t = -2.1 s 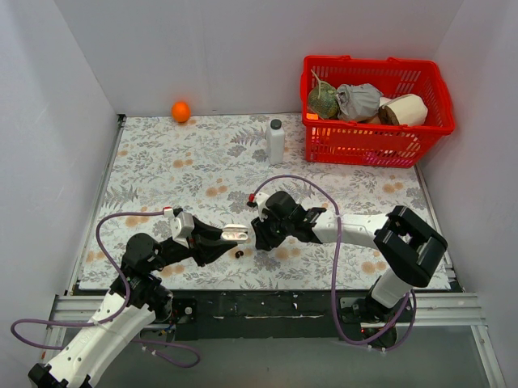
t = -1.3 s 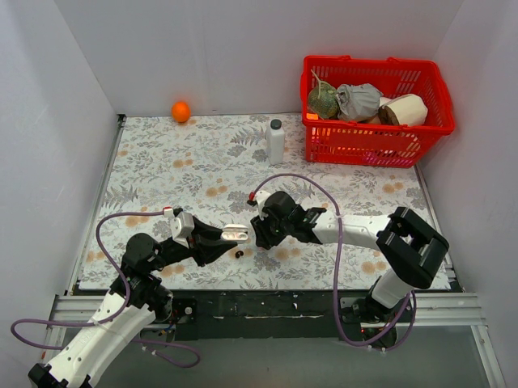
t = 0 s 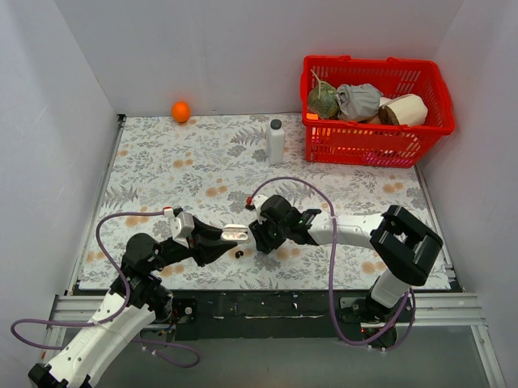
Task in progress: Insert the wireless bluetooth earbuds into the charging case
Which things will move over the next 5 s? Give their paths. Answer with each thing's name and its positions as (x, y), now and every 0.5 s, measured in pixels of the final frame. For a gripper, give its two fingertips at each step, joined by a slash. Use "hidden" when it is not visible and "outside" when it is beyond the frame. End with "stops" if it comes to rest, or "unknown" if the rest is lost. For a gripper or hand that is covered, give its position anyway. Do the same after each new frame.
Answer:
white charging case: (235, 234) (235, 234) (235, 234) (235, 234) (235, 234) (235, 234) (235, 234) (243, 230) (250, 227) (252, 234) (252, 237)
white earbud: hidden hidden hidden hidden hidden hidden hidden hidden (275, 227) (261, 235) (254, 238)
robot's left gripper: (234, 234)/(237, 242) (234, 234)/(237, 242) (234, 234)/(237, 242) (234, 234)/(237, 242) (234, 234)/(237, 242) (234, 234)/(237, 242) (234, 234)/(237, 242) (236, 227)/(239, 235) (250, 228)/(251, 236) (254, 233)/(253, 242) (253, 236)/(252, 245)
robot's right gripper: (258, 248)/(265, 241) (251, 246)/(258, 239) (252, 248)/(259, 242) (255, 246)/(260, 241) (258, 242)/(261, 240) (260, 241)/(260, 241) (265, 235)/(265, 235) (274, 216)/(274, 216) (278, 225)/(278, 225) (261, 234)/(261, 234) (252, 238)/(252, 238)

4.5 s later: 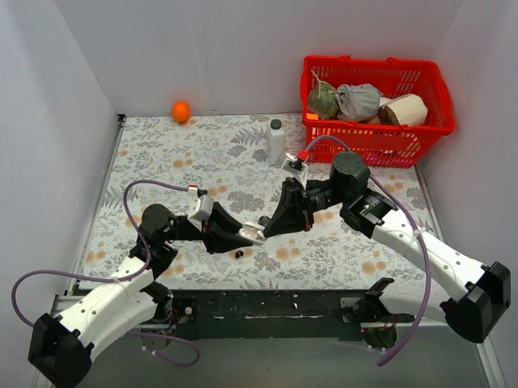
white earbud: (261, 234) (255, 238) (250, 240) (248, 238) (247, 238) (247, 238) (247, 236) (247, 232) hidden hidden hidden
robot's right gripper: (263, 233)/(263, 233) (253, 238)/(253, 238) (250, 237)/(250, 237) (248, 235)/(248, 235) (247, 235)/(247, 235) (247, 235)/(247, 233) (248, 233)/(247, 226) (253, 216)/(256, 207) (243, 226)/(247, 218) (246, 225)/(250, 217) (247, 225)/(251, 216)

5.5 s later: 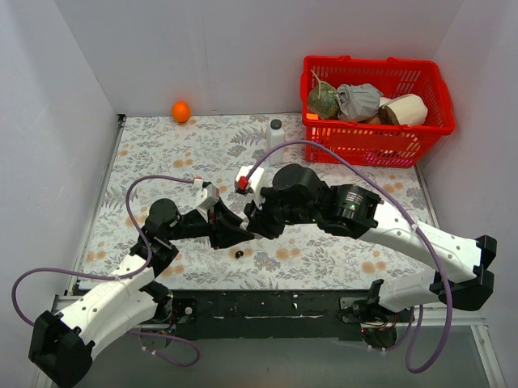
robot's right gripper: (247, 228)/(250, 221) (247, 229)/(249, 224) (246, 226)/(246, 226) (246, 224)/(246, 224) (247, 221)/(247, 221) (246, 223)/(246, 223) (245, 225)/(245, 225) (244, 230)/(244, 230) (243, 233)/(243, 233) stops

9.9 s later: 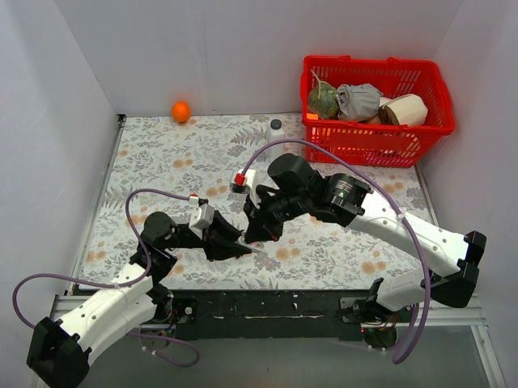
white charging case: (250, 242) (250, 242) (250, 240) (251, 238) (250, 237) (249, 238) (250, 235) (243, 201) (227, 190) (223, 190) (223, 190)
robot's left gripper: (252, 241)/(252, 250) (252, 241)/(251, 250) (252, 239)/(252, 247) (251, 238)/(251, 246) (250, 237)/(251, 245) (250, 236)/(250, 245) (250, 233)/(251, 242) (249, 206)/(254, 207) (226, 188)/(231, 186) (222, 193)/(230, 188) (189, 196)/(211, 181)
robot's right gripper: (245, 240)/(245, 240) (244, 239)/(244, 239) (243, 243)/(246, 234) (246, 226)/(251, 214) (258, 217)/(264, 210) (251, 229)/(254, 223) (256, 225)/(261, 217) (283, 217)/(292, 211) (284, 221)/(293, 215) stops

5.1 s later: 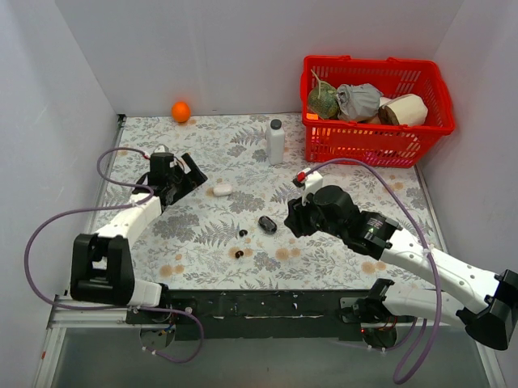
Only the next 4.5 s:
black charging case: (267, 225) (267, 225) (267, 225) (267, 225) (267, 225) (267, 225) (267, 225) (267, 225) (263, 222) (256, 217)
robot's left gripper: (185, 193)/(206, 177) (201, 221)/(224, 204) (201, 231)/(227, 218) (243, 216)/(269, 219) (247, 222)/(273, 233) (252, 219)/(276, 231) (253, 218)/(278, 229) (256, 220)/(276, 232) (255, 221)/(272, 232) (249, 216)/(264, 232)
robot's right gripper: (285, 222)/(296, 214) (283, 226)/(302, 216) (288, 221)/(307, 213) (292, 226)/(311, 218) (295, 222)/(314, 213) (296, 223)/(314, 213) (295, 223)/(314, 214) (295, 223)/(314, 214) (296, 222)/(316, 213) (273, 213)/(292, 200)

